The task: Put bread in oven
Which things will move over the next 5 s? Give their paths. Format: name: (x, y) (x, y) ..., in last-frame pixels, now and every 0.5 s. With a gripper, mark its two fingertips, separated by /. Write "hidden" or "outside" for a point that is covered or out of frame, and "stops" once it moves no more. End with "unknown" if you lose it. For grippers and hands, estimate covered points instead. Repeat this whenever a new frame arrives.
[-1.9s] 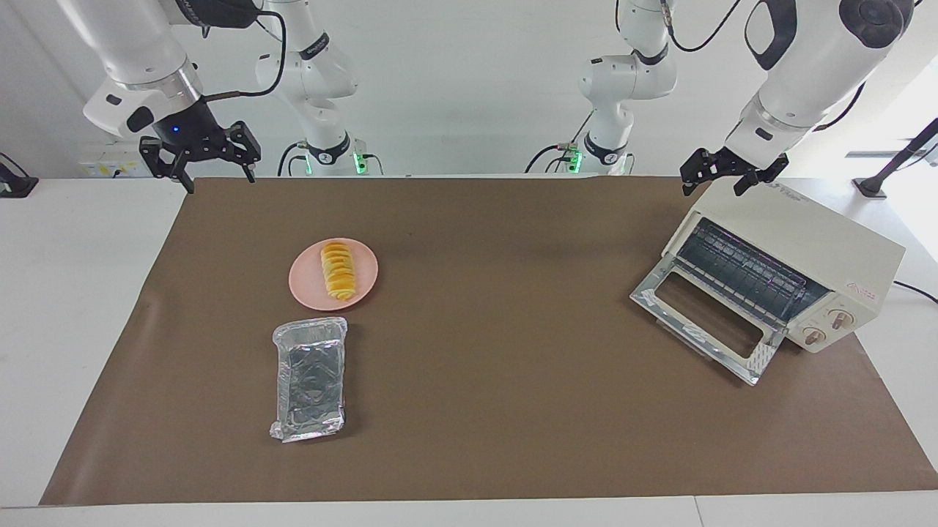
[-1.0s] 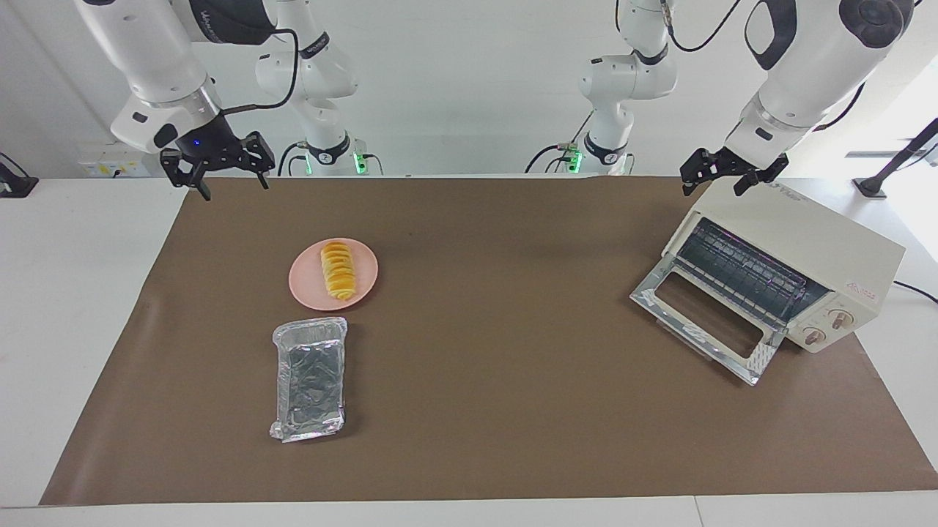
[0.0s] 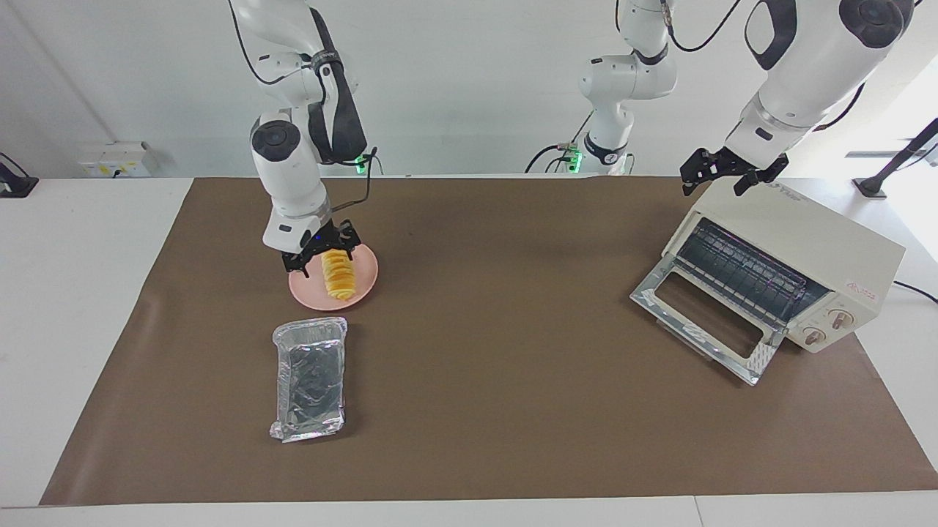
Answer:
yellow ridged bread loaf: (339, 271) (339, 271) (339, 271) (339, 272) (333, 270) (325, 305) (319, 349) (314, 378) (317, 384) stops
robot's right gripper: (307, 274)/(347, 258) (317, 286)/(353, 269) (321, 292)/(354, 274) (332, 289)/(345, 282) (329, 285)/(334, 282) (316, 307)/(323, 304) (310, 374)/(317, 372) (304, 396)/(311, 394) (307, 401)/(319, 397) (286, 396)/(331, 381) (261, 396)/(309, 381)

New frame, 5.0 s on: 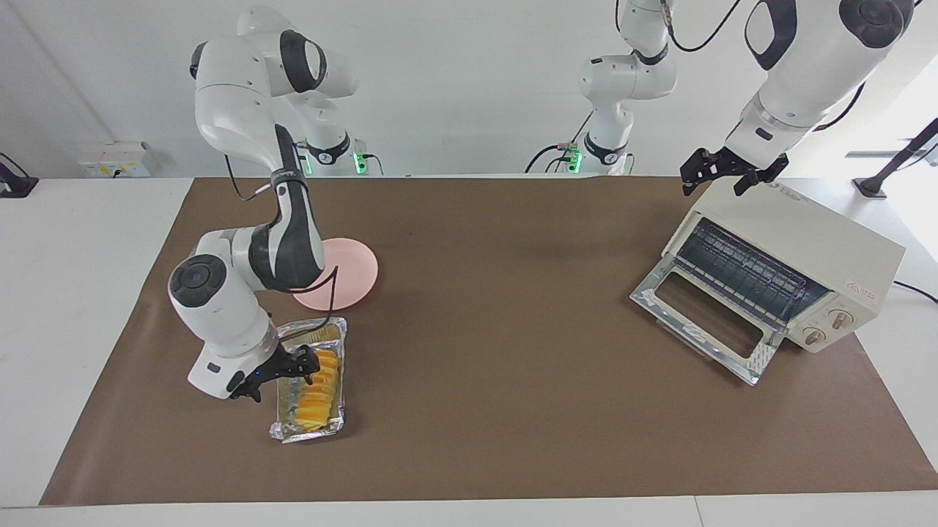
yellow ridged bread loaf: (315, 389) (315, 389) (314, 389) (324, 380) (387, 346) (505, 314) (521, 306) stops
aluminium foil tray: (309, 379) (309, 379) (307, 379) (316, 370) (379, 335) (504, 302) (519, 296) (511, 294) stops
robot's left gripper: (689, 192)/(737, 191) (689, 192)/(737, 191) (689, 192)/(737, 191) (689, 192)/(737, 191) (689, 192)/(737, 191) (689, 192)/(737, 191) (689, 192)/(737, 191) (686, 192)/(734, 191) (668, 204)/(715, 202) (554, 259)/(597, 252) (471, 285)/(509, 276)
robot's right gripper: (260, 397)/(307, 382) (248, 404)/(290, 390) (270, 400)/(280, 397) (278, 392)/(278, 392) (353, 353)/(354, 352) (473, 321)/(474, 320) (490, 312)/(491, 312) (483, 307)/(498, 303) (457, 311)/(497, 301) (382, 323)/(427, 319) (327, 325)/(373, 317)

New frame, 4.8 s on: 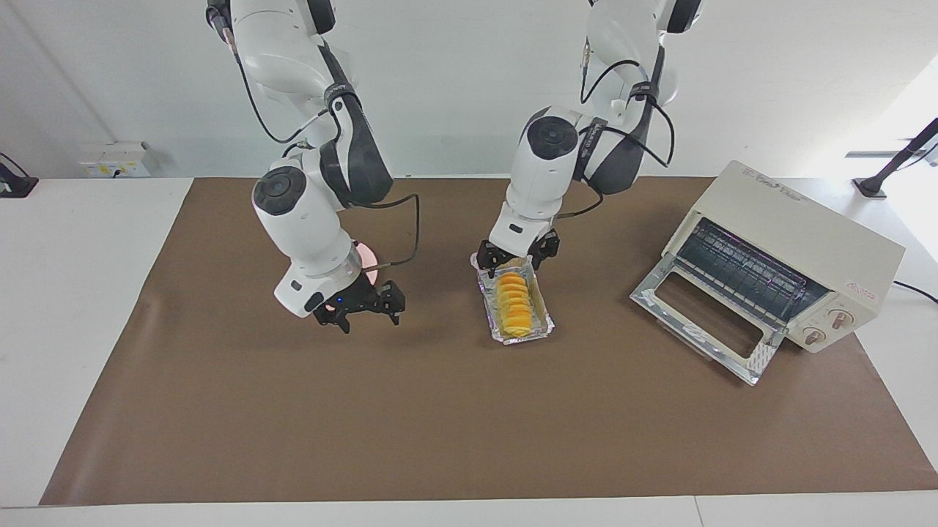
yellow ridged bread loaf: (514, 305) (514, 305) (533, 306) (553, 307) (664, 307) (712, 300) (740, 290) (746, 283) stops
aluminium foil tray: (511, 294) (511, 294) (529, 296) (548, 299) (659, 300) (708, 292) (736, 282) (743, 275) stops
robot's left gripper: (494, 278)/(535, 269) (467, 296)/(494, 289) (485, 301)/(488, 300) (519, 307)/(520, 306) (656, 318)/(656, 318) (696, 306)/(697, 305) (721, 300)/(721, 299) (730, 292)/(731, 291) (730, 285)/(730, 284) (728, 294)/(741, 280) (744, 302)/(770, 272)
robot's right gripper: (349, 329)/(394, 322) (279, 305)/(328, 296) (221, 236)/(275, 225) (209, 186)/(263, 177) (194, 193)/(249, 186) (182, 183)/(239, 176) stops

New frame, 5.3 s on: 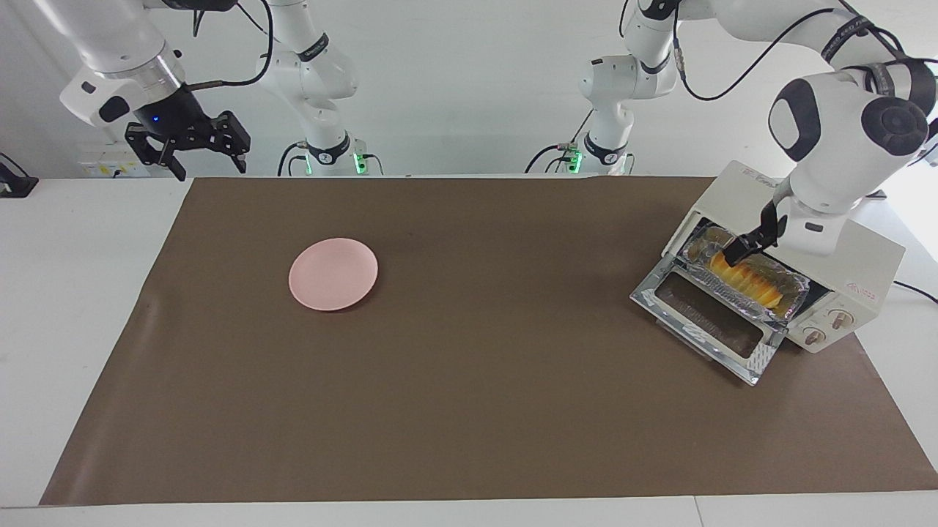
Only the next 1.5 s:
robot's left gripper: (734, 265)/(774, 245) (720, 191)/(769, 190) (694, 189)/(743, 193) (693, 192)/(743, 196)

